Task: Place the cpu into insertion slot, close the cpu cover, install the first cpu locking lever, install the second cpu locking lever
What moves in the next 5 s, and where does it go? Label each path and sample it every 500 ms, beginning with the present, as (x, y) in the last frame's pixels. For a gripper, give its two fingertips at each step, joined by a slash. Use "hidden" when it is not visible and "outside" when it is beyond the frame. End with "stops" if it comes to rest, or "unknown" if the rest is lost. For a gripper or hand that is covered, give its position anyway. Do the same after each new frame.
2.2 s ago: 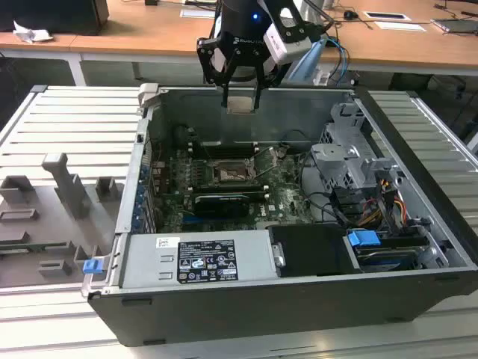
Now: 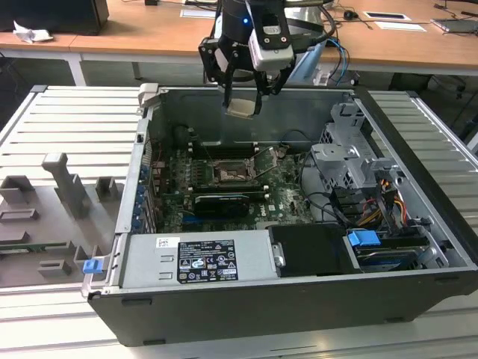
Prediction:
silver cpu chip: (241, 108) (241, 113) (241, 115) (241, 116) (241, 117) (241, 119) (241, 120) (241, 121) (241, 122) stops
gripper: (255, 114)/(229, 108) (254, 119)/(229, 113) (255, 121)/(230, 114) (255, 123)/(231, 115) (255, 125)/(232, 116) (255, 126)/(233, 117) (255, 128)/(234, 117) (255, 129)/(235, 118) (255, 131)/(236, 119) (255, 134)/(238, 120) (254, 136)/(240, 121)

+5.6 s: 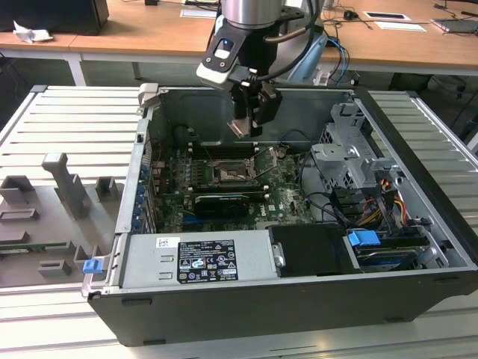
silver cpu chip: (242, 127) (242, 131) (243, 134) (243, 138) (244, 140) (245, 143) (245, 145) (245, 148) (245, 149) stops
gripper: (254, 138)/(241, 123) (253, 139)/(242, 124) (252, 141)/(244, 126) (251, 147)/(244, 131) (250, 152)/(244, 136) (249, 155)/(245, 139) (249, 158)/(245, 141) (248, 160)/(245, 143) (248, 161)/(245, 145) stops

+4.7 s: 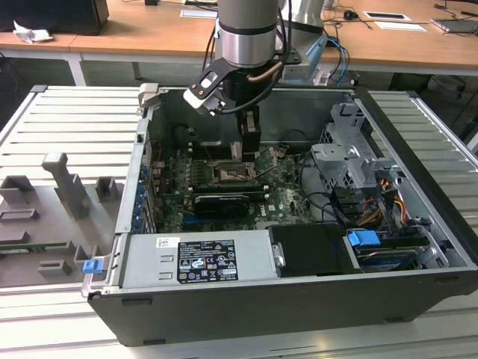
silver cpu chip: (244, 151) (244, 152) (244, 154) (243, 156) (242, 158) (241, 161) stops
gripper: (248, 163)/(245, 147) (247, 164)/(245, 148) (247, 166)/(245, 149) (246, 168)/(244, 151) (245, 170)/(243, 154) (243, 173)/(241, 156) stops

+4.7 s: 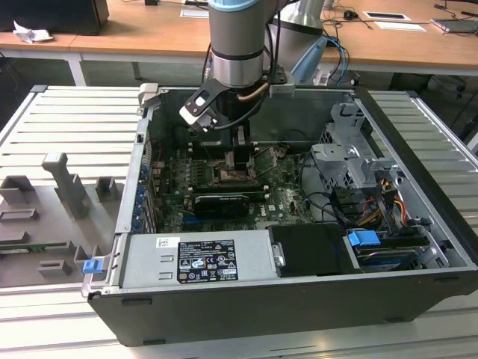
silver cpu chip: (238, 160) (238, 161) (237, 163) (237, 165) (237, 166) (237, 168) (236, 169) stops
gripper: (240, 172)/(238, 156) (240, 173)/(238, 157) (239, 175)/(238, 159) (239, 176)/(237, 160) (239, 178)/(237, 162) (238, 180)/(236, 164) (238, 181)/(236, 165) stops

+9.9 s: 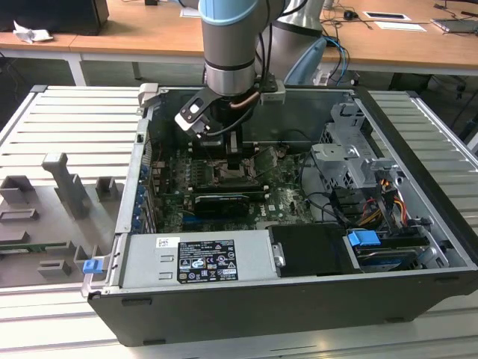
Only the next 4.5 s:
gripper: (233, 172)/(233, 164) (233, 167)/(233, 167) (233, 167)/(233, 167) (233, 166)/(233, 166) (233, 166)/(233, 166) (233, 166)/(233, 165) (233, 165)/(233, 165) (238, 165)/(238, 164) stops

